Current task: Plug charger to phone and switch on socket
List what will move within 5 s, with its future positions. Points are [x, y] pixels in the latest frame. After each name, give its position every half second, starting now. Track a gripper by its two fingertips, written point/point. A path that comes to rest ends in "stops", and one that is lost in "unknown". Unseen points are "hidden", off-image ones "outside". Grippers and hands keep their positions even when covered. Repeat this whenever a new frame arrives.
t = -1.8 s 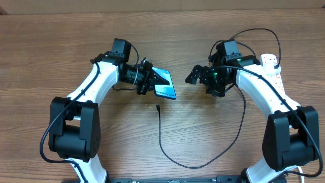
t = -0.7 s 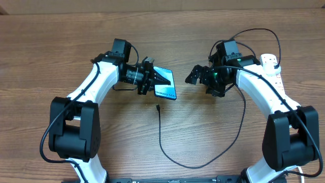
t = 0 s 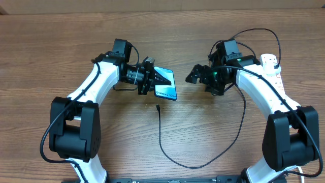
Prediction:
blue Galaxy smartphone: [165, 83] [154, 77] [132, 70] [132, 75] [132, 80] [135, 88] [151, 110] [173, 121] [175, 119] [177, 117] [177, 116]
robot's left gripper: [170, 84]/[170, 83] [158, 76]/[158, 76] [137, 69]/[137, 69] [136, 70]/[136, 70] [136, 73]/[136, 73] [141, 90]/[141, 90] [159, 113]/[159, 112] [181, 122]/[181, 122] [184, 118]/[184, 118] stops
robot's right gripper: [188, 81]/[204, 88] [190, 94]/[190, 94] [167, 110]/[179, 110] [149, 116]/[165, 112] [149, 112]/[166, 109] [183, 92]/[206, 98] [208, 91]/[230, 101] [206, 86]/[228, 96] stops

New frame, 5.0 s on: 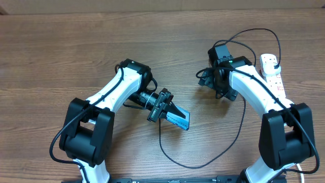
blue Galaxy smartphone: [177, 116] [179, 116] [185, 120] [188, 121] [188, 113] [181, 98] [170, 85] [160, 81] [139, 72] [130, 66] [130, 65]
robot's left gripper: [184, 117]/[184, 117] [186, 117]/[186, 116] [191, 121]/[191, 120] [194, 123]/[195, 123] [193, 119]/[193, 119] [187, 95]/[187, 95] [175, 87]/[175, 87] [169, 85]/[169, 85] [141, 70]/[141, 70] [135, 65]/[136, 65] [136, 65]/[136, 65]

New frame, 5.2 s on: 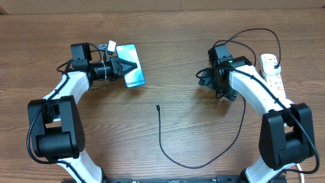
robot's right gripper: [205, 83]/[227, 94] [205, 83]/[227, 94] [205, 83]/[227, 94] [205, 83]/[227, 94] [205, 83]/[227, 94] [200, 76]/[220, 87] [196, 86]/[198, 87] [173, 90]/[188, 95] [157, 102]/[175, 103] [150, 109]/[169, 108] [147, 109]/[168, 108]

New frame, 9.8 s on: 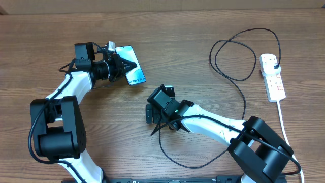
robot's right gripper: [149, 113]/[171, 112] [149, 113]/[171, 112] [149, 113]/[171, 111] [152, 114]/[173, 112] [153, 104]/[164, 104] [154, 108]/[164, 108] [154, 111]/[164, 110] [153, 111]/[165, 111] [152, 111]/[166, 111] [153, 112]/[171, 110] [154, 111]/[165, 110]

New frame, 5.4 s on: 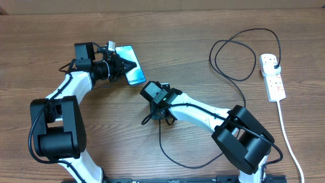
robot's right gripper: [158, 112]/[165, 112] [162, 112]/[162, 112] [159, 110]/[159, 110] [147, 115]/[147, 115] [140, 110]/[140, 110] [144, 97]/[144, 97] [144, 95]/[144, 95] [143, 96]/[143, 96] [142, 97]/[142, 97] [144, 95]/[144, 95] [144, 95]/[144, 95]

